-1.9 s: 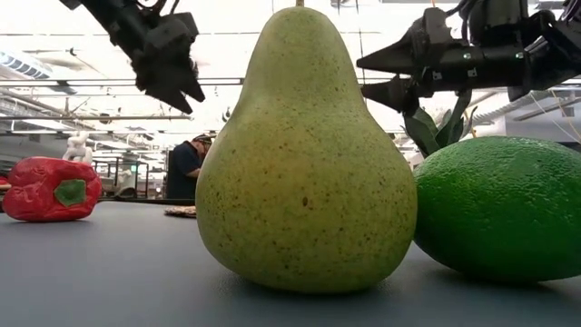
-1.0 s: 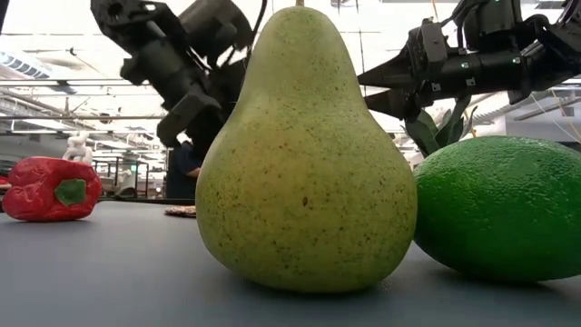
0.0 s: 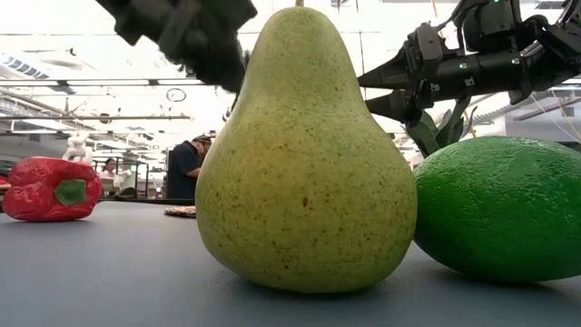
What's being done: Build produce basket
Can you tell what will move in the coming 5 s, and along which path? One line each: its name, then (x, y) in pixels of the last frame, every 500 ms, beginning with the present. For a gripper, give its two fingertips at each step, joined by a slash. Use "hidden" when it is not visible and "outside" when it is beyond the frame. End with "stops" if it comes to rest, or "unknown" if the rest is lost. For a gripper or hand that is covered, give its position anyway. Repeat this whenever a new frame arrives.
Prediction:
robot's left gripper: (278, 98)/(277, 97) (271, 37)/(272, 36) (272, 105)/(274, 105) (266, 119)/(279, 118) (286, 80)/(288, 69) (292, 56)/(291, 32) (320, 108)/(313, 81) (306, 175)/(289, 167) (296, 185)/(276, 184) (279, 111)/(268, 106) (280, 92)/(289, 86)
robot's right gripper: (354, 83)/(356, 107) (352, 70)/(355, 96) (352, 72)/(356, 97) (352, 67)/(357, 92) (352, 69)/(357, 92) (352, 67)/(356, 92) (357, 56)/(356, 85) (364, 52)/(361, 82) (364, 53)/(361, 82) (364, 57)/(362, 86) (364, 57)/(362, 87)

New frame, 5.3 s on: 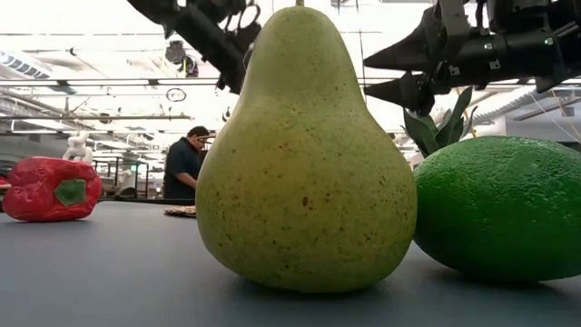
robot's left gripper: (271, 105)/(282, 102) (249, 151)/(261, 151) (268, 135)/(284, 131) (334, 74)/(343, 60) (395, 105)/(421, 82) (439, 131)/(478, 102) (478, 169)/(527, 140) (475, 191)/(534, 167) (485, 193)/(543, 170) (501, 188)/(527, 177) (454, 130)/(474, 122)
robot's right gripper: (363, 66)/(363, 93) (364, 86)/(366, 108) (364, 92)/(368, 112) (377, 22)/(375, 45) outside outside outside outside outside outside outside

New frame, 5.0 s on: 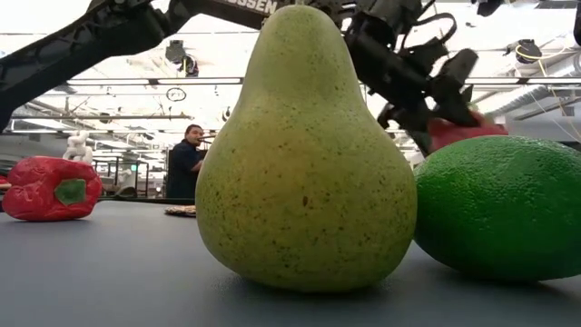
red bell pepper: (52, 189) (52, 189) (52, 189) (52, 189) (52, 189) (52, 189) (52, 189) (50, 189) (57, 181) (114, 151) (191, 89)
robot's left gripper: (454, 130)/(474, 122) (373, 62)/(388, 57) (328, 87)/(342, 86) (293, 134)/(307, 133) (300, 140)/(322, 132) (282, 72)/(303, 59) (210, 78)/(209, 61) (100, 135)/(92, 129) (55, 180)/(4, 184) (82, 178)/(58, 174) (183, 81)/(180, 73)
robot's right gripper: outside outside outside outside outside outside outside/(383, 16) (351, 61)/(355, 97) (347, 48)/(349, 84) (350, 40)/(350, 80) (350, 44)/(351, 83)

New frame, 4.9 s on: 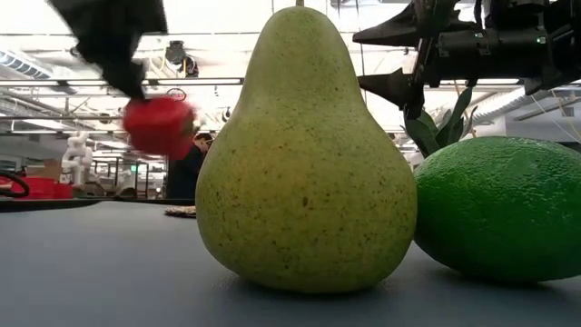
red bell pepper: (160, 127) (254, 45) hidden hidden hidden hidden hidden hidden hidden hidden hidden
red tomato: hidden hidden hidden hidden hidden hidden hidden hidden hidden (83, 165) (210, 85)
robot's left gripper: (155, 114)/(150, 105) (251, 13)/(256, 8) (257, 119)/(267, 118) (257, 104)/(270, 102) (236, 49)/(245, 37) (113, 84)/(119, 56) outside outside outside (90, 179)/(77, 169) (218, 104)/(225, 89)
robot's right gripper: (351, 41)/(351, 82) (349, 55)/(352, 90) (352, 71)/(355, 101) (354, 86)/(357, 112) (353, 81)/(356, 107) (362, 70)/(360, 104) (376, 55)/(367, 93) (366, 59)/(362, 92) (366, 61)/(362, 96) (371, 68)/(366, 104) (372, 66)/(366, 102)

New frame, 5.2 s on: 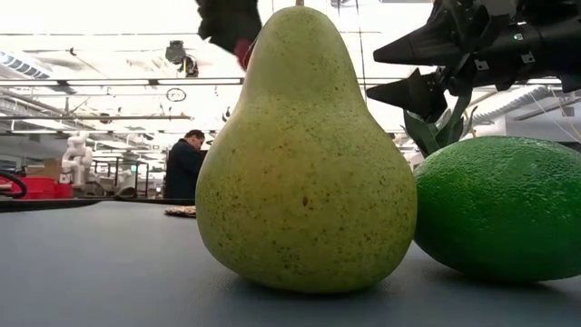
red tomato: (261, 53) hidden hidden hidden hidden hidden hidden hidden hidden hidden (338, 186)
speckled green pear: (306, 167) (306, 167) (306, 167) (306, 167) (306, 167) (306, 167) (306, 167) (309, 166) (311, 166) (307, 142) (307, 81)
robot's left gripper: (257, 66)/(271, 56) (259, 118)/(280, 117) (262, 123)/(287, 116) (281, 107)/(306, 90) (273, 90)/(291, 55) (343, 94)/(361, 47) (317, 85)/(282, 27) (298, 82)/(209, 16) (344, 106)/(285, 48) (340, 105)/(305, 79) (301, 18)/(310, 15)
robot's right gripper: (371, 60)/(365, 96) (374, 76)/(368, 107) (373, 78)/(367, 107) (373, 77)/(368, 108) (375, 63)/(368, 102) (389, 17)/(379, 53) (401, 17)/(397, 45) stops

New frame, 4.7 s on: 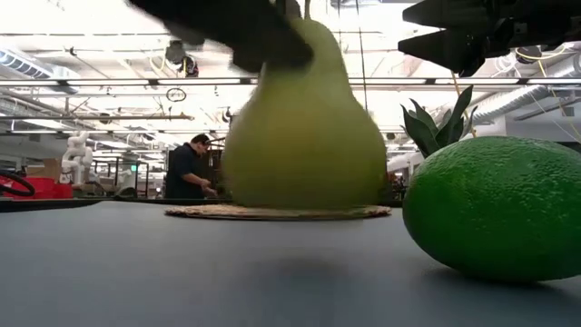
speckled green pear: (304, 127) (309, 50) (313, 84) (318, 118) (322, 153) stops
green lime: (504, 209) (504, 209) (504, 209) (504, 209) (504, 209) (504, 209) (504, 209) (481, 179) (443, 129) (405, 79) (344, 80)
robot's left gripper: (331, 74)/(306, 49) (308, 32)/(320, 29) (302, 105)/(316, 100) (301, 91)/(324, 82) (329, 39)/outside (402, 11)/outside (446, 124)/(521, 43) (455, 188)/(528, 170) (482, 181)/(537, 172) (439, 90)/(463, 70) (327, 57)/(333, 55)
robot's right gripper: (401, 18)/(397, 47) (401, 19)/(397, 48) (401, 23)/(397, 50) (401, 24)/(397, 52) (401, 24)/(397, 52) (405, 24)/(399, 61) outside/(422, 52) (451, 8)/(423, 58) (450, 5)/(423, 55) outside/(421, 39) (447, 11)/(420, 51)

